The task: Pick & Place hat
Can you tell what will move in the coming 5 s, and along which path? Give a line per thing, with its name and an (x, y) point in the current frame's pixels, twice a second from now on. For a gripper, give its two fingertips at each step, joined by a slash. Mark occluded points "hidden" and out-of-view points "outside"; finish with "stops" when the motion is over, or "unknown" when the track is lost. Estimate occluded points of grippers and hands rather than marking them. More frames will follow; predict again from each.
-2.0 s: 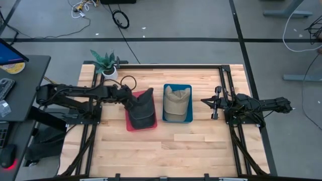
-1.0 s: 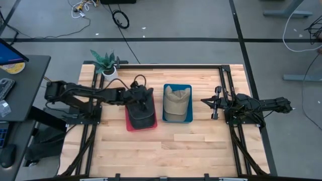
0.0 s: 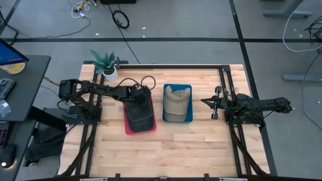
robot's left gripper: (148, 98)/(148, 98) (151, 96)/(151, 96) (157, 105)/(157, 106) (160, 109)/(160, 110) (150, 99)/(150, 100) (139, 93)/(140, 94) (130, 92)/(131, 93) (125, 90)/(126, 91) (124, 92)/(124, 93) (126, 100)/(126, 101) (126, 100)/(126, 100)

